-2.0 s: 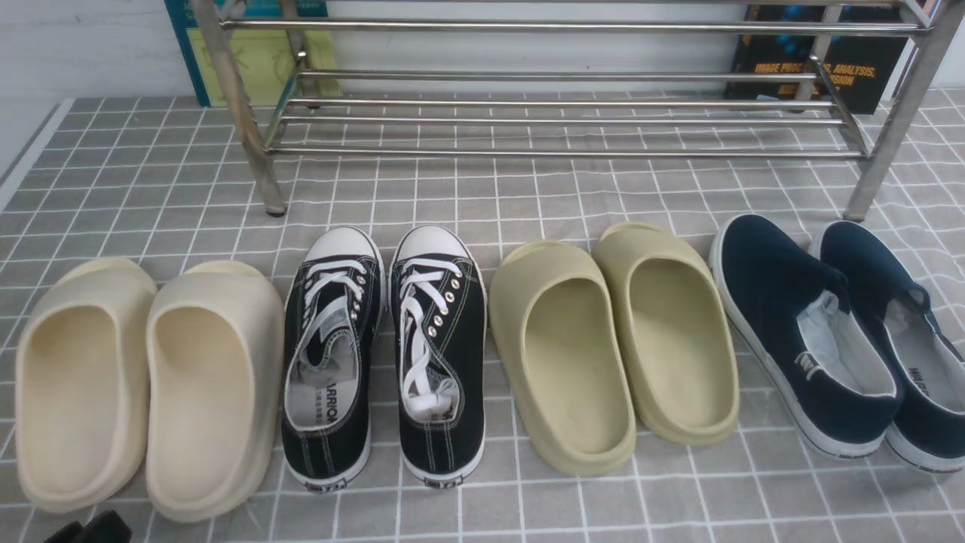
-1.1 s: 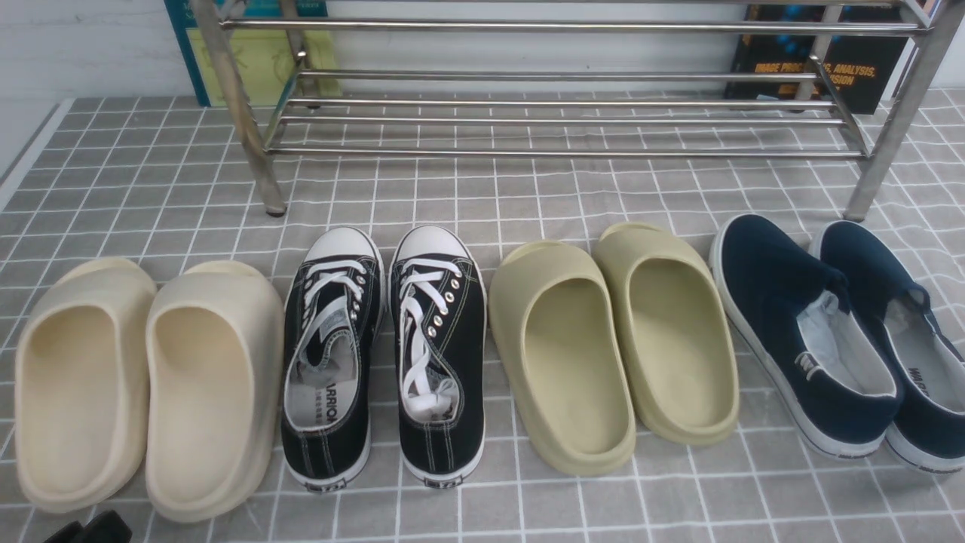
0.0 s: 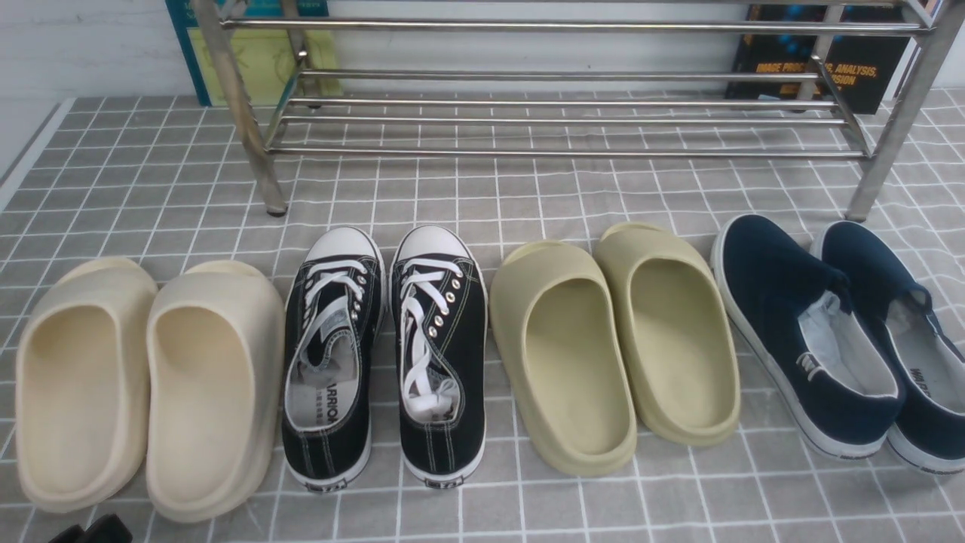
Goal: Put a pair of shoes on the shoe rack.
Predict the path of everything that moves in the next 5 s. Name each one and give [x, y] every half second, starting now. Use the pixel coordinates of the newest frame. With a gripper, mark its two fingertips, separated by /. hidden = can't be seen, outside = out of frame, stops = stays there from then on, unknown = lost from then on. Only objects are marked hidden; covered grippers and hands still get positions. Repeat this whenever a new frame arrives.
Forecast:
black lace-up sneaker: [332, 359] [332, 359] [332, 359] [332, 359] [332, 359] [332, 359] [331, 359] [331, 359] [329, 326] [330, 246] [352, 171]
robot's left gripper: outside/[111, 539] outside/[111, 539] outside/[117, 538] [125, 493]/[117, 468] [78, 403]/[88, 394] [35, 376]/[35, 376] [237, 387]/[301, 390] [273, 401]/[315, 402] [280, 376]/[280, 376] [268, 223]/[269, 223] [308, 192]/[308, 192]

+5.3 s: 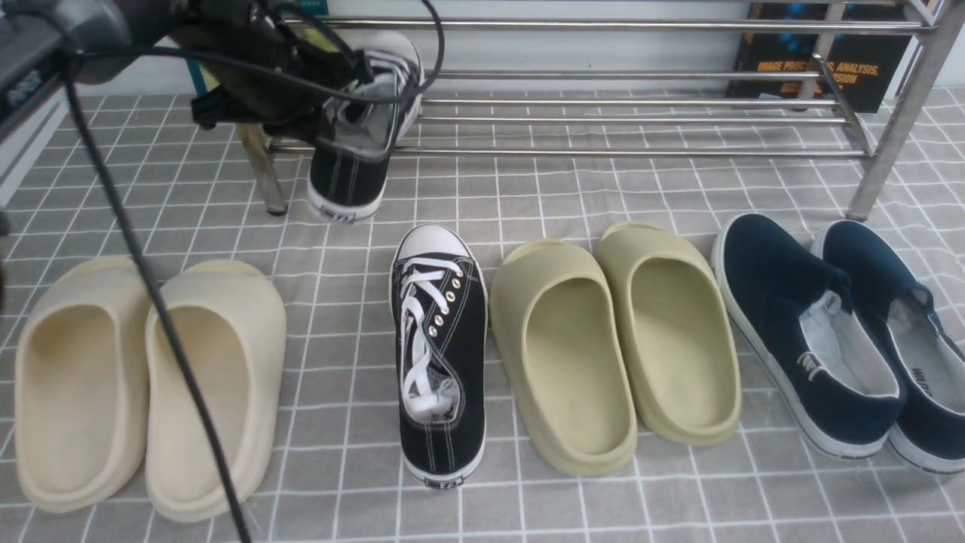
black lace-up sneaker: [365, 127] [365, 116] [365, 121] [365, 121] [367, 113] stops
robot's left gripper: [327, 133]/[327, 133] [335, 127]/[335, 127] [292, 104]/[318, 97] [351, 147]/[352, 147] [357, 220]/[357, 220] [339, 186]/[339, 186] [319, 148]/[319, 148] [200, 14]/[200, 14] [363, 359]/[363, 359] [383, 383]/[428, 383] [404, 388]/[404, 388]

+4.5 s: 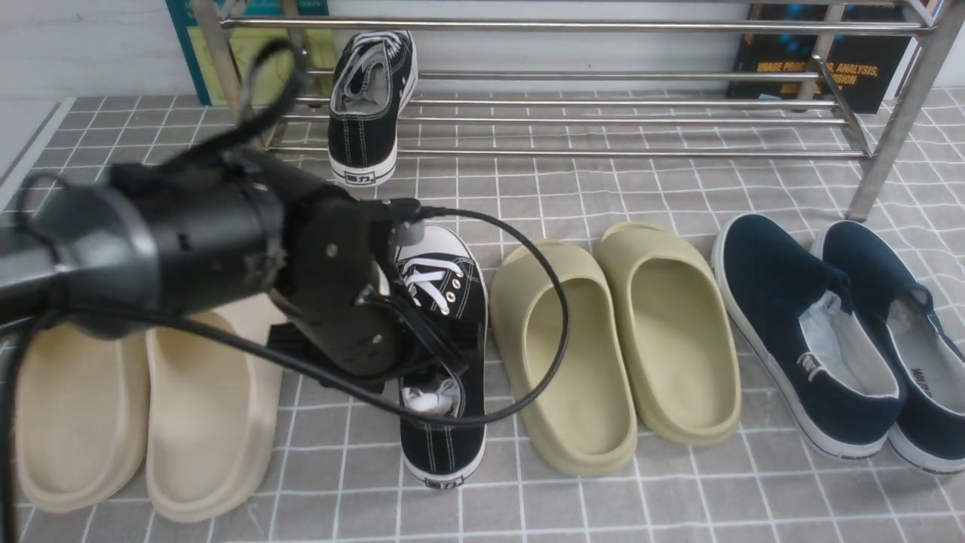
black lace-up sneaker: [440, 356] [439, 350] [477, 172] [485, 127] [483, 99] [464, 96] [457, 98] [457, 104] stops
olive green slipper: [562, 356] [562, 356] [546, 345] stops
robot's left gripper: [383, 383]/[428, 383] [404, 388]/[404, 388] [407, 196]/[407, 196] [454, 148]/[454, 148] [435, 124]/[435, 124] [434, 130]/[434, 129] [427, 121]/[437, 116] [394, 60]/[415, 54] [488, 220]/[488, 220] [457, 170]/[457, 170] [444, 162]/[444, 162]

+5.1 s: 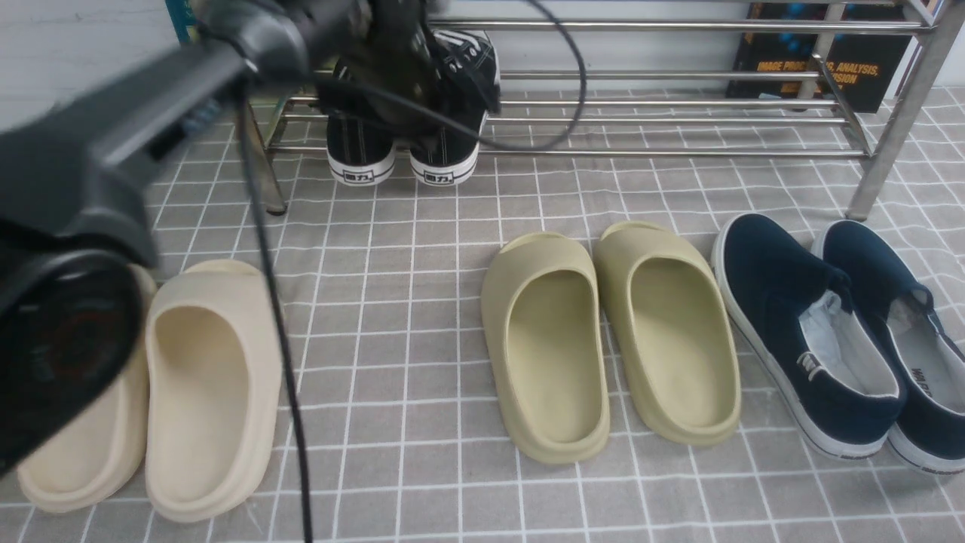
robot's left gripper: [429, 135]/[429, 135] outside [9, 227]/[9, 227] [55, 362]/[55, 362] [91, 374]/[91, 374] [9, 489]/[9, 489] outside stops

